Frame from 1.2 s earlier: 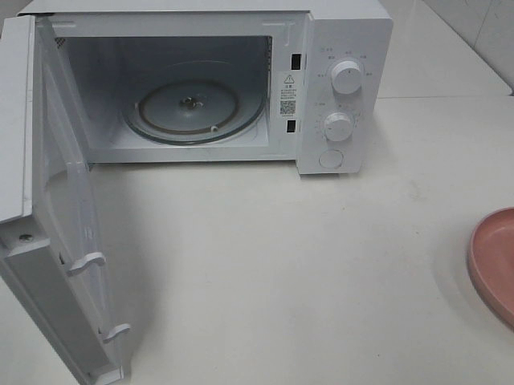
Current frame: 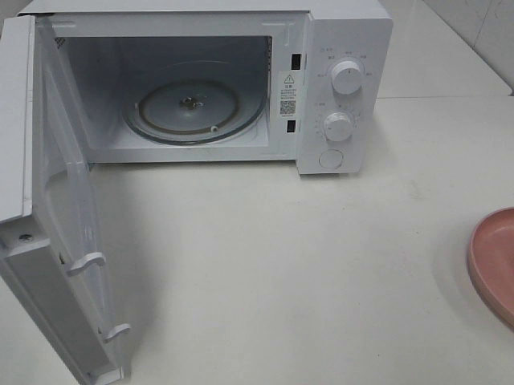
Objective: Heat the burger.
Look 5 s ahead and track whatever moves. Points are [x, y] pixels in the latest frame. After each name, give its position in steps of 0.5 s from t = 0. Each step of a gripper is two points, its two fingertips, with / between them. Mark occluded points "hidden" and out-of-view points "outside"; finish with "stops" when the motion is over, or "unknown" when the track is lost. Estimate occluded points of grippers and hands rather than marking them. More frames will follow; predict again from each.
white microwave door: [53, 205] [53, 205] [53, 205] [53, 205] [53, 205] [53, 205] [81, 187] [116, 164] [148, 141] [165, 115] [170, 102]
black robot gripper: outside outside outside outside outside outside outside outside [152, 192]/[130, 150] [226, 129]/[195, 98] [275, 95]/[238, 71]

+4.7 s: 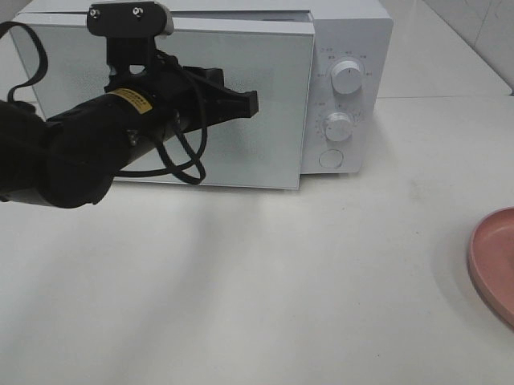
black robot gripper: [255, 104]/[221, 78] [286, 91]/[250, 68] [306, 89]/[272, 68] [298, 90]/[264, 76] [288, 155]/[277, 115] [189, 192]/[178, 138] [68, 219]/[50, 154] outside outside outside outside

